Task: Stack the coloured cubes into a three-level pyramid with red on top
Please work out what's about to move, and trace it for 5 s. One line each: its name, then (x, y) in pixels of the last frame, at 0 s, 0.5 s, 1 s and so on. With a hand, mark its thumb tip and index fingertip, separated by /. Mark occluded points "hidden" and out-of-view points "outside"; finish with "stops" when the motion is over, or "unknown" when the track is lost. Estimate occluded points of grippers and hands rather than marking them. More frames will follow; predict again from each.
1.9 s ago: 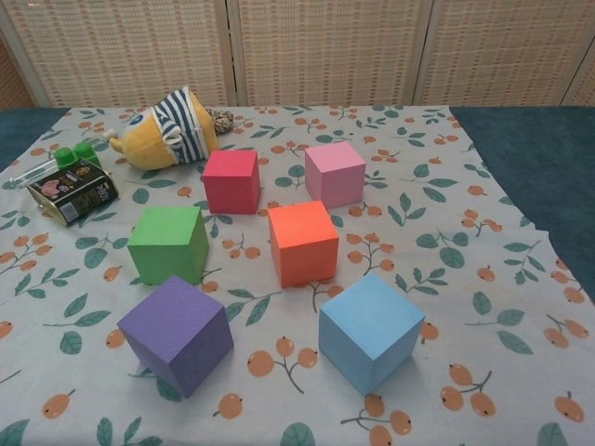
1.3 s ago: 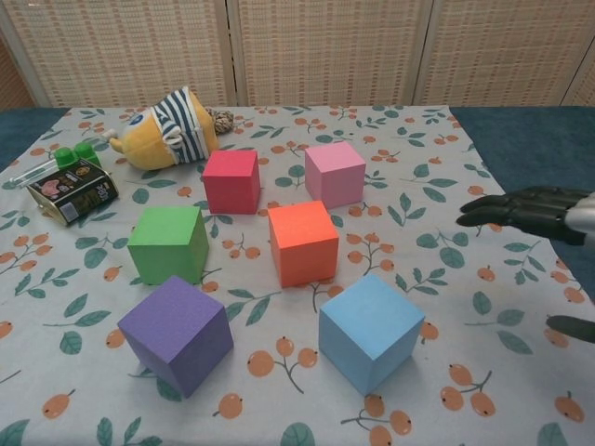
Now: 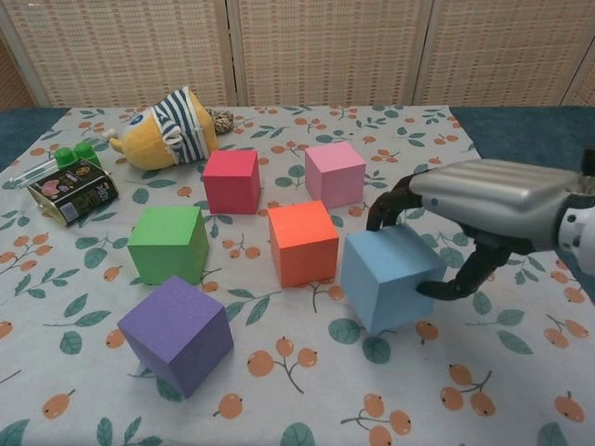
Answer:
light blue cube: (391, 278) (394, 202) (373, 216) (363, 235) (356, 243) stops
orange cube: (303, 242) (303, 242) (303, 242) (301, 244) (294, 248) stops
right robot hand: (418, 288)/(372, 232) (411, 213)/(385, 165) (387, 228)/(366, 181) (374, 246)/(354, 198) (367, 254)/(346, 205) (366, 258)/(342, 202) (368, 258)/(335, 182) (428, 243)/(389, 153) (493, 229)/(449, 124) outside outside
left robot hand: outside outside outside outside outside outside outside outside outside (71, 267)/(129, 182) (122, 266)/(174, 192)

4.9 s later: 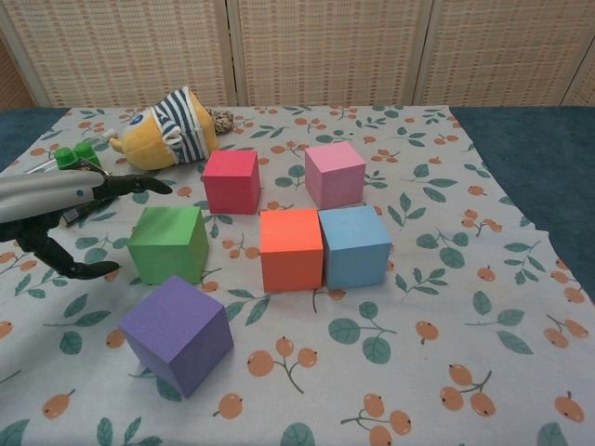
light blue cube: (354, 245) (354, 245) (354, 245) (354, 245) (354, 245) (358, 247) (363, 247) stops
orange cube: (291, 249) (291, 249) (291, 249) (291, 249) (291, 249) (297, 250) (303, 249) stops
green cube: (169, 244) (168, 246) (177, 243) (191, 237) (210, 243) (235, 249) (239, 252) (242, 252) stops
left robot hand: (118, 266)/(171, 191) (134, 265)/(180, 193) (153, 257)/(190, 184) (168, 252)/(204, 172) (189, 260)/(221, 178) (218, 267)/(246, 185) (222, 272)/(254, 192) (225, 272)/(257, 192) (230, 271)/(262, 193) (188, 264)/(221, 185) (76, 247)/(110, 166)

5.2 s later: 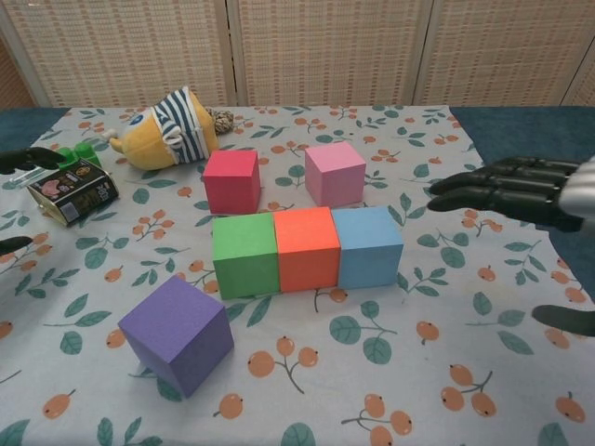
purple cube: (178, 334) (178, 334) (178, 334) (183, 334) (181, 294) (230, 217) (252, 189) (265, 184) (278, 188) (280, 191) (272, 203)
right robot hand: (534, 313)/(429, 206) (337, 321)/(226, 248) (228, 346)/(121, 280) (204, 356)/(129, 305) (205, 310)/(140, 259) (246, 232)/(191, 176) (273, 202)/(212, 154) (292, 195)/(225, 156) (310, 195)/(238, 168) (317, 194)/(239, 180) (311, 202)/(231, 195)

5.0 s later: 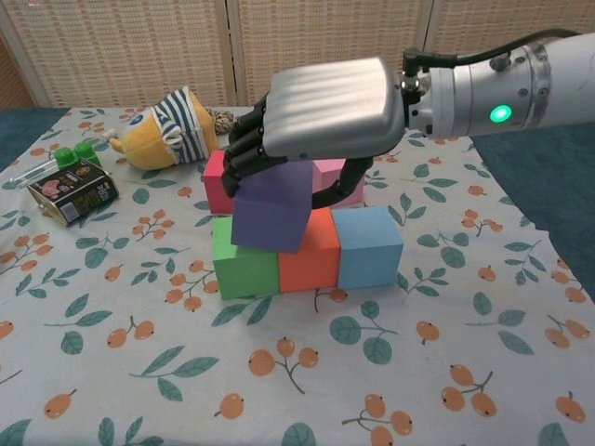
right robot hand: (311, 202)/(231, 195) (315, 200)/(235, 194) (317, 198)/(235, 192) (318, 198)/(229, 190) (322, 200)/(208, 182) (326, 205)/(201, 180) (331, 191)/(212, 131) (337, 174)/(231, 73) (351, 200)/(279, 111) (321, 225)/(269, 139) (295, 228)/(261, 155)

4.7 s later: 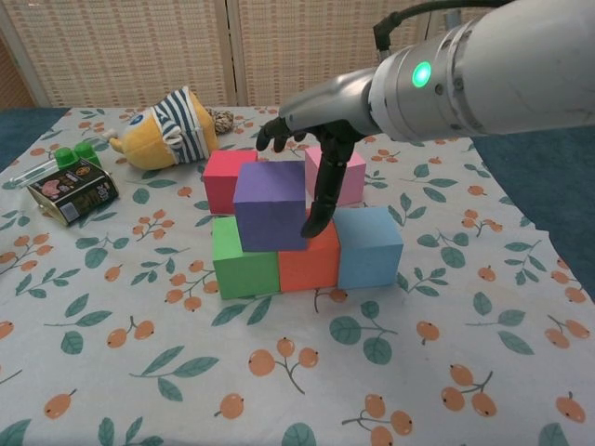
purple cube: (271, 204) (271, 204) (273, 206) (279, 200) (283, 203) (283, 208) (276, 209) (272, 207) (268, 206) stops
right robot hand: (305, 234)/(259, 148) (288, 223)/(262, 160) (286, 221)/(265, 164) (292, 213)/(267, 158) (299, 214)/(269, 161) (300, 218)/(268, 166) (292, 220)/(262, 168) (286, 217)/(259, 165) (284, 211)/(253, 159) (287, 208)/(248, 144) (324, 156)/(285, 91)

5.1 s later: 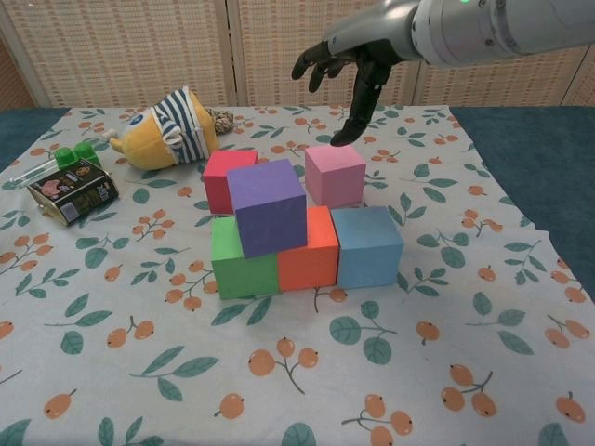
pink cube: (335, 174) (335, 174) (335, 174) (335, 176) (329, 169) (344, 135) (364, 140) (347, 186) (339, 196) (334, 199) (334, 203)
right robot hand: (333, 143)/(295, 78) (372, 142)/(330, 83) (351, 173)/(313, 120) (351, 184)/(327, 146) (342, 177)/(322, 139) (363, 142)/(335, 97) (387, 146)/(353, 96) (367, 192)/(335, 143) (356, 203)/(327, 154) (351, 207)/(322, 157) (352, 211)/(322, 161)

